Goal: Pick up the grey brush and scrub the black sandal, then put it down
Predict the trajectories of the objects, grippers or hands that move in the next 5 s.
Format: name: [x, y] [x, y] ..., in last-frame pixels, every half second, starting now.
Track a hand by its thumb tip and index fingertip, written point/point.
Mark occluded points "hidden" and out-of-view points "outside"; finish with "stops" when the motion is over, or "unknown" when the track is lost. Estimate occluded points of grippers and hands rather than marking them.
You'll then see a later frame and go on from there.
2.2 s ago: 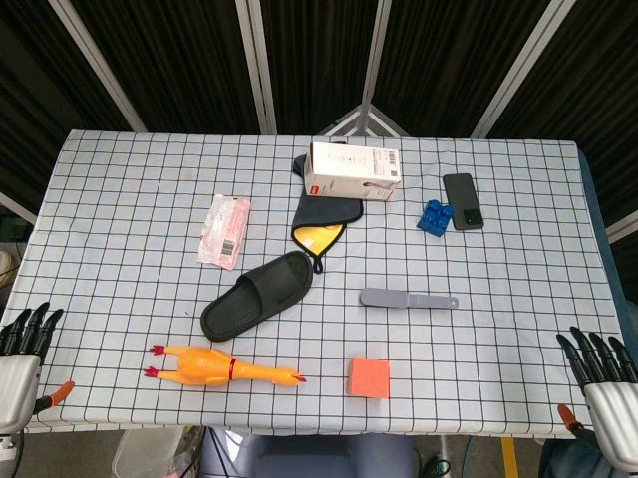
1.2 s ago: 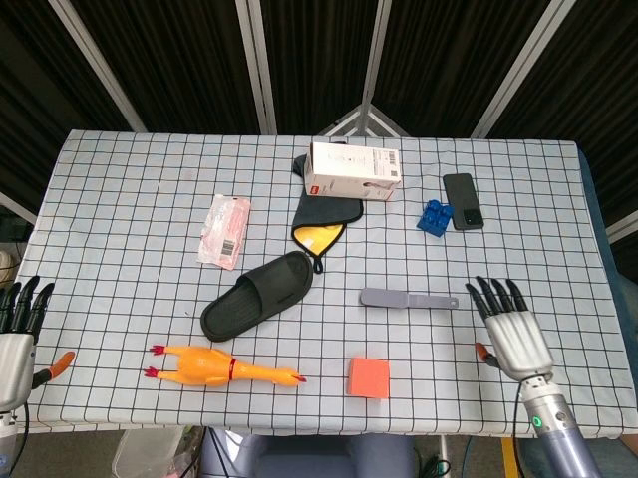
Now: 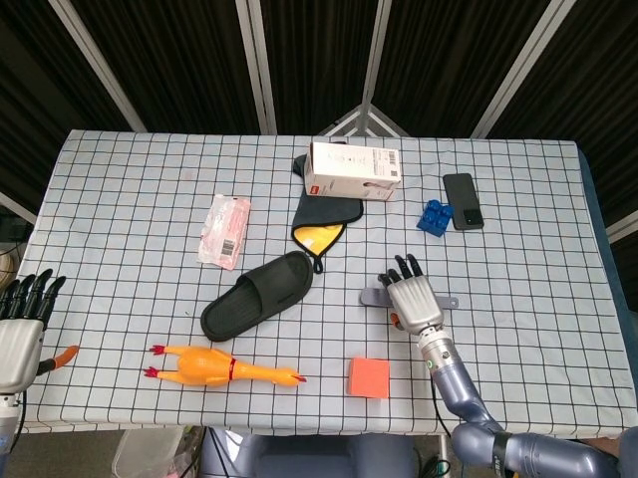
grey brush: [408, 300] [408, 300] [408, 299] [409, 299] [412, 311] [412, 311] [407, 310] [392, 305] [374, 299] [361, 295] [355, 293]
left hand: [77, 348]/[65, 278] [72, 349]/[59, 279] [74, 350]/[63, 280] [76, 351]/[65, 281] [76, 353]/[66, 283] [76, 354]/[65, 283] [84, 351]/[80, 287] [104, 332]/[115, 285] [136, 314]/[155, 283] [179, 311]/[200, 289] [209, 329]/[229, 310]
right hand: [394, 315]/[380, 277] [381, 316]/[367, 281] [385, 313]/[373, 282] [387, 314]/[376, 284] [386, 318]/[376, 290] [387, 317]/[376, 289] [381, 317]/[368, 289] [367, 315]/[350, 287] [350, 311]/[332, 283] [337, 307]/[318, 279] [331, 305]/[311, 279]

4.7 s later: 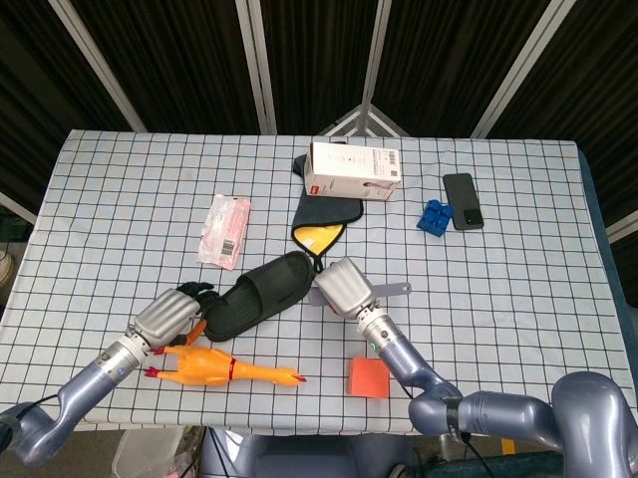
grey brush: [359, 293] [352, 293] [355, 292] [354, 292] [356, 292] [358, 291] [347, 293] [327, 298] [313, 300] [296, 304] [288, 304]
left hand: [204, 321]/[224, 301] [211, 335]/[232, 316] [188, 324]/[207, 306] [185, 312]/[206, 291] [189, 318]/[212, 295] [197, 336]/[221, 314] [196, 333]/[219, 310] stops
right hand: [335, 306]/[316, 279] [328, 305]/[308, 279] [332, 304]/[312, 278] [331, 305]/[311, 278] [332, 305]/[312, 278] [334, 305]/[314, 278] [324, 307]/[304, 280] [304, 312]/[284, 285] [289, 314]/[270, 287] [274, 319]/[255, 292] [267, 320]/[247, 292]

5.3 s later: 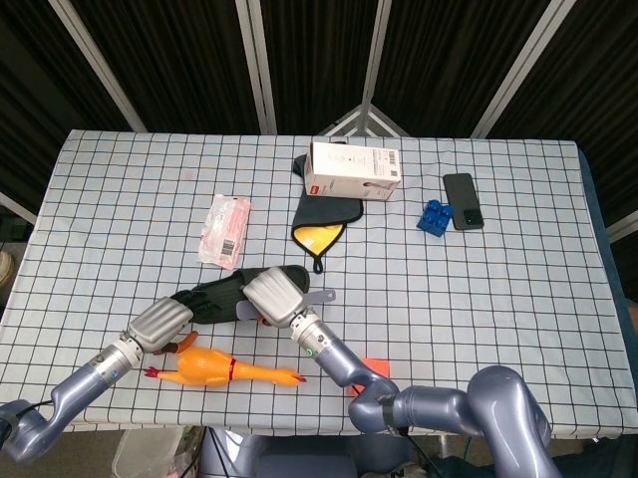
grey brush: [284, 304] [295, 300] [317, 292] [301, 296] [292, 298] [304, 292] [308, 290] [304, 291] [309, 287] [323, 279] [341, 280]
black sandal: [247, 295] [247, 294] [243, 292] [246, 291] [247, 290] [244, 288] [241, 287] stops
left hand: [195, 333]/[218, 308] [194, 333]/[217, 308] [190, 332]/[212, 308] [197, 331]/[219, 307] [198, 335]/[221, 310] [195, 334]/[216, 310] [192, 333]/[214, 307] [194, 331]/[216, 307] [195, 331]/[217, 308] [196, 331]/[218, 306] [195, 327]/[219, 285]
right hand: [264, 319]/[244, 291] [274, 315]/[255, 289] [296, 307]/[277, 281] [280, 311]/[261, 286] [272, 314]/[252, 289] [283, 306]/[264, 282] [287, 305]/[268, 280] [283, 306]/[264, 280] [287, 302]/[268, 276] [300, 293]/[283, 267] [317, 294]/[299, 269]

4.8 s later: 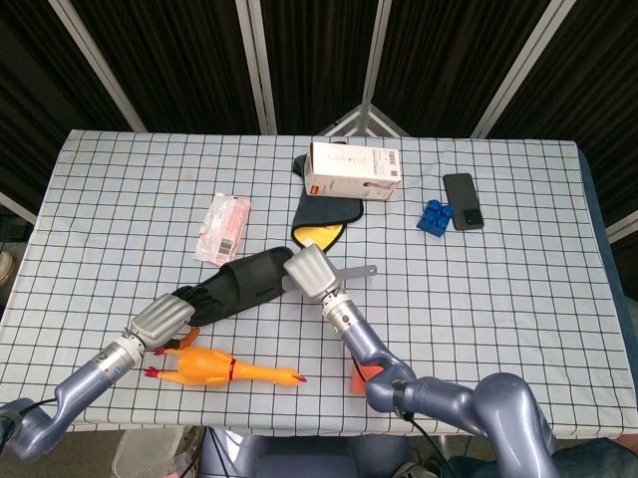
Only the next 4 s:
grey brush: [328, 277] [376, 283] [423, 284] [431, 283] [430, 282] [421, 276] [410, 267] stops
orange cube: [371, 376] [380, 376] [400, 375] [422, 376] [431, 376] stops
left hand: [197, 329]/[220, 303] [169, 325]/[186, 270] [132, 326]/[135, 260] [127, 330]/[125, 262] [128, 333]/[125, 265] [130, 333]/[127, 265] [128, 333]/[125, 264] [129, 333]/[126, 265] [103, 336]/[92, 265]
right hand: [304, 292]/[286, 266] [350, 295]/[335, 269] [395, 293]/[380, 266] [403, 295]/[384, 260] [405, 297]/[384, 260] [407, 294]/[386, 264] [403, 298]/[382, 266] [413, 309]/[392, 278] [451, 321]/[431, 273]

